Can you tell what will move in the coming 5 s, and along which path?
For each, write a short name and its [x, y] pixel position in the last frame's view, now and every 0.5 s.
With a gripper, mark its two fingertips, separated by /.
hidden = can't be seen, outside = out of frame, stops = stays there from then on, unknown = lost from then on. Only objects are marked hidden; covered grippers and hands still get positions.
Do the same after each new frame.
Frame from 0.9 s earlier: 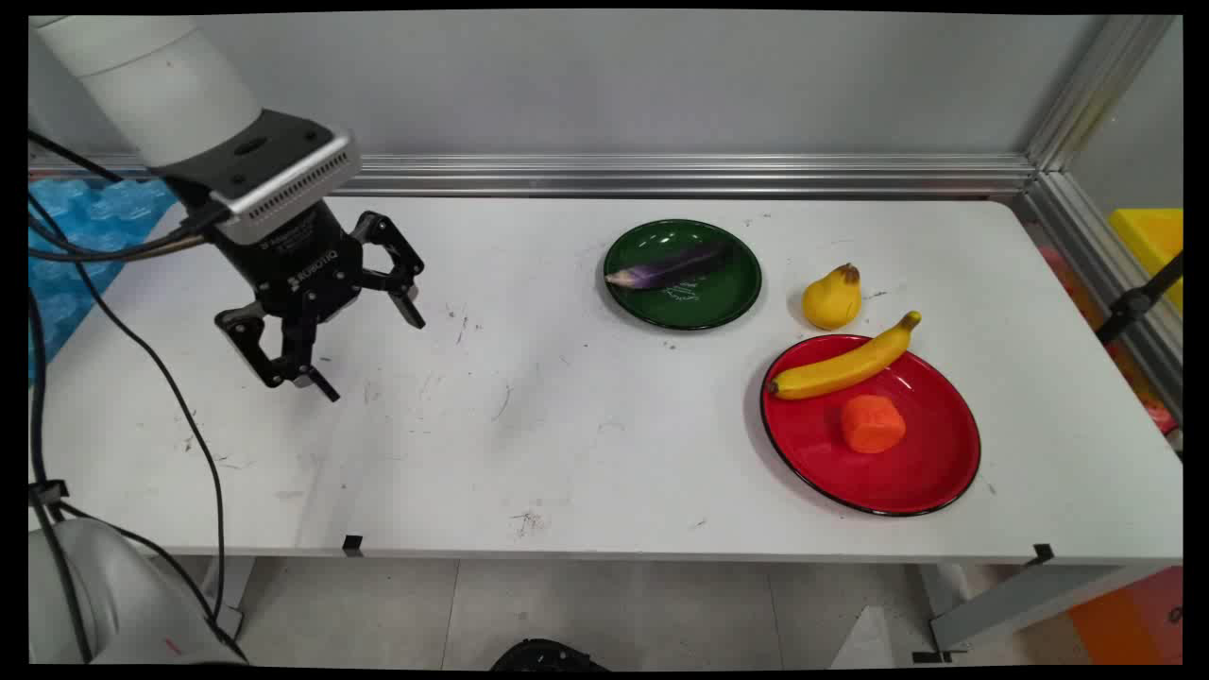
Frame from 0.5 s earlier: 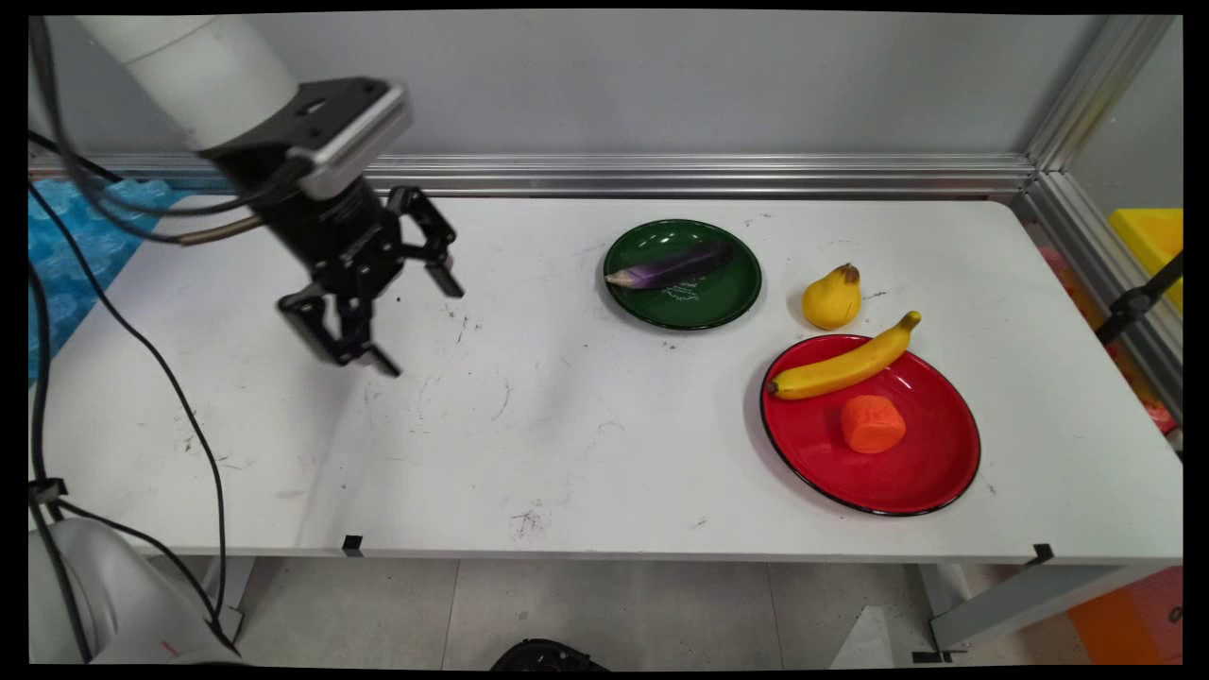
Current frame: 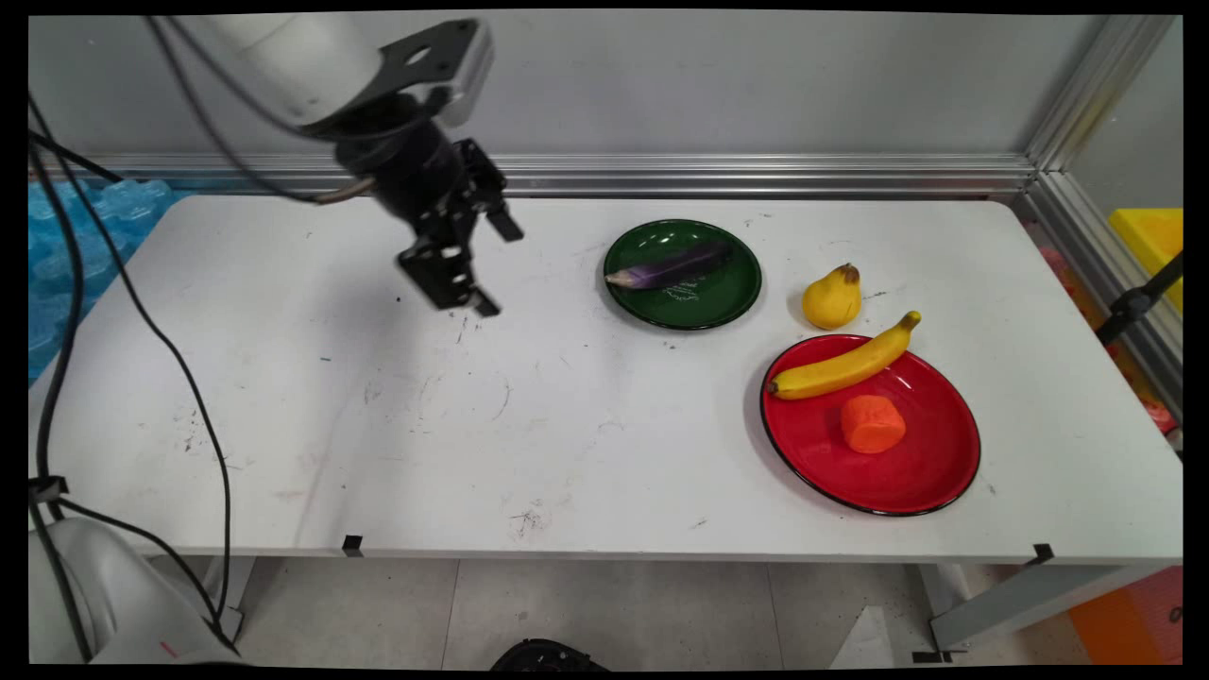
purple eggplant: [673, 266] [673, 266] [673, 266] [673, 266] [673, 266] [673, 266] [671, 264] [674, 243] [671, 272] [668, 305] [664, 336]
robot gripper: [495, 314]/[518, 238] [577, 262]/[573, 203] [632, 251]/[617, 206] [667, 261]/[652, 223] [684, 276]/[669, 241] [686, 278]/[676, 254] [684, 274]/[676, 255] [680, 256]/[675, 235] [670, 286]/[671, 263] [660, 319]/[668, 295] [651, 352]/[664, 324]

